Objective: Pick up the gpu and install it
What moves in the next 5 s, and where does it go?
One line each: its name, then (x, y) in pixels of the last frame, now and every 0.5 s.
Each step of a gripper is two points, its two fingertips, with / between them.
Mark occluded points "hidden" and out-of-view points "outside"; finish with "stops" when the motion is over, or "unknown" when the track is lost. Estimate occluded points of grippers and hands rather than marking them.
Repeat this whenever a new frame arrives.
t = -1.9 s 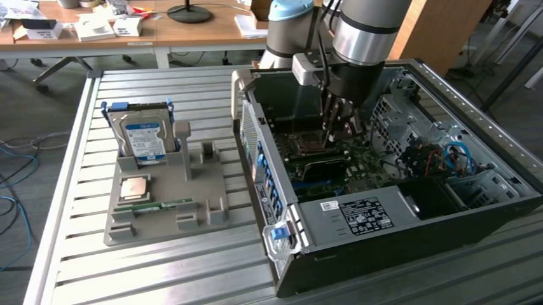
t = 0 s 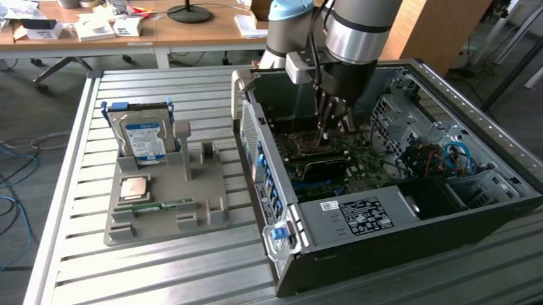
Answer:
gripper: (322, 140)/(322, 141) (320, 143)/(320, 143) (318, 146)/(318, 146) (317, 148)/(318, 148) (317, 149)/(317, 149) (316, 150)/(317, 150) (315, 153)/(315, 153) stops

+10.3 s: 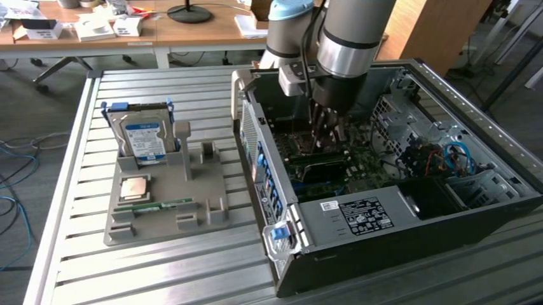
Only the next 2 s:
gripper: (315, 148)/(315, 148) (317, 142)/(317, 142) (319, 136)/(319, 136) stops

